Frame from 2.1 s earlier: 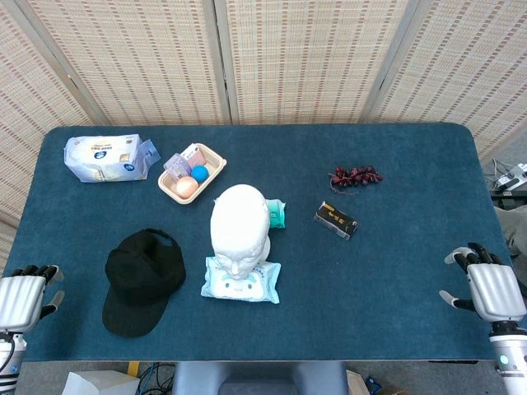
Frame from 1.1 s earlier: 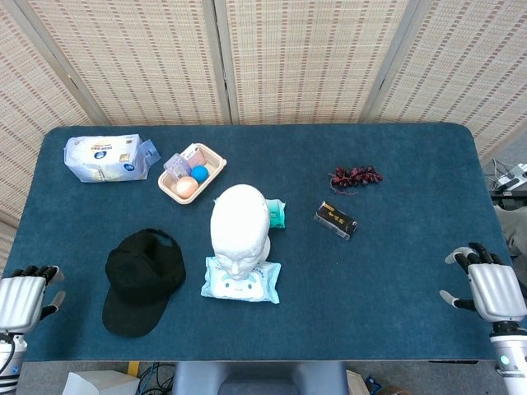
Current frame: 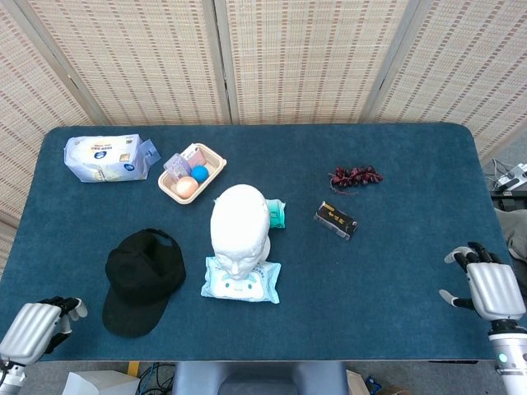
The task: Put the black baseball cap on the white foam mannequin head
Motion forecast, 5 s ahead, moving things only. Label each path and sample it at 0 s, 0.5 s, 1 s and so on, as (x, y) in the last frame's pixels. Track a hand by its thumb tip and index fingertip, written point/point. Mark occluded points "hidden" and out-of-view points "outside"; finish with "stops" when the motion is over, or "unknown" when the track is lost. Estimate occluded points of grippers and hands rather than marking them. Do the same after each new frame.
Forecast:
black baseball cap: (143, 281) (143, 281) (143, 281) (143, 280) (140, 273) (133, 260) stops
left robot hand: (69, 331)/(85, 314) (92, 333)/(113, 324) (115, 328)/(133, 320) (122, 322)/(141, 312) (119, 309)/(138, 296) (112, 297)/(128, 280) (104, 298)/(119, 280) (98, 307)/(108, 287) (95, 320)/(102, 292) (96, 316)/(103, 289) (98, 311)/(103, 285)

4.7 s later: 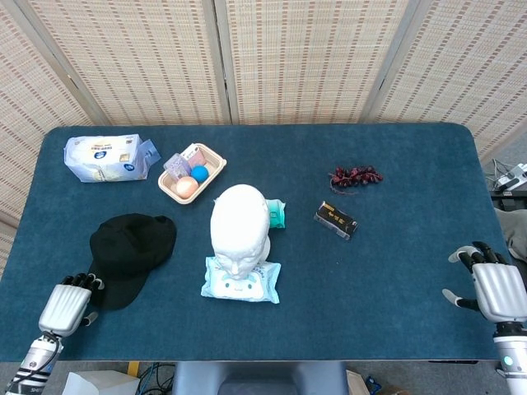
black baseball cap: (130, 258) (131, 257) (131, 254) (132, 248) (132, 240) (131, 235) (131, 234) (132, 234) (131, 233) stops
left robot hand: (96, 314)/(102, 287) (99, 309)/(105, 283) (105, 305)/(108, 280) (110, 300)/(110, 277) (110, 290)/(110, 273) (108, 283)/(106, 270) (107, 281)/(105, 270) (108, 281)/(105, 272) (108, 281)/(105, 274) (105, 280)/(102, 274) (96, 279)/(93, 273)

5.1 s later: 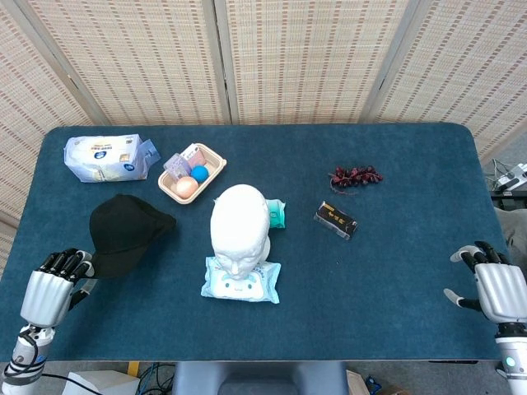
black baseball cap: (128, 234) (121, 230) (103, 209) (109, 197) (122, 183) (158, 184) (194, 190) (221, 206) (227, 216) (233, 228) (233, 229)
left robot hand: (94, 279)/(91, 272) (82, 272)/(79, 265) (66, 259)/(63, 251) (69, 252)/(66, 244) (82, 243)/(78, 235) (111, 242)/(109, 234) (145, 248)/(142, 239) (172, 258)/(172, 249) (184, 270)/(184, 262) (196, 280)/(199, 273) (196, 281)/(199, 274)
right robot hand: (445, 290)/(452, 259) (444, 290)/(450, 260) (443, 290)/(450, 260) (443, 290)/(450, 260) (444, 290)/(450, 259) (445, 290)/(451, 258) (447, 288)/(454, 257) (449, 287)/(456, 256) (451, 286)/(459, 255) (456, 285)/(465, 253) (458, 283)/(468, 252)

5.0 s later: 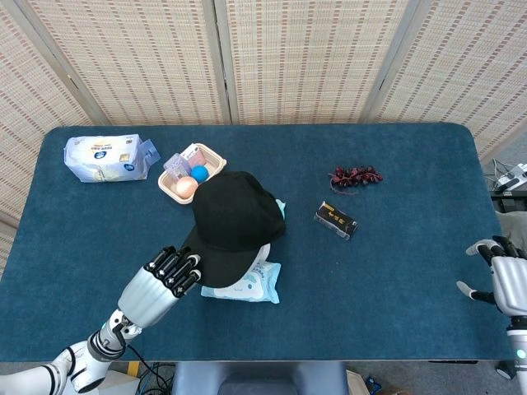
black baseball cap: (233, 229) (232, 235) (232, 237) (236, 238) (235, 241) (229, 243) (234, 242) stops
left robot hand: (196, 281)/(199, 274) (196, 288)/(200, 282) (199, 292)/(204, 287) (204, 291)/(208, 284) (206, 292)/(210, 286) (196, 294)/(204, 286) (190, 296)/(209, 273) (176, 299)/(195, 269) (152, 298)/(167, 263) (118, 295)/(125, 253) (84, 293)/(82, 246)

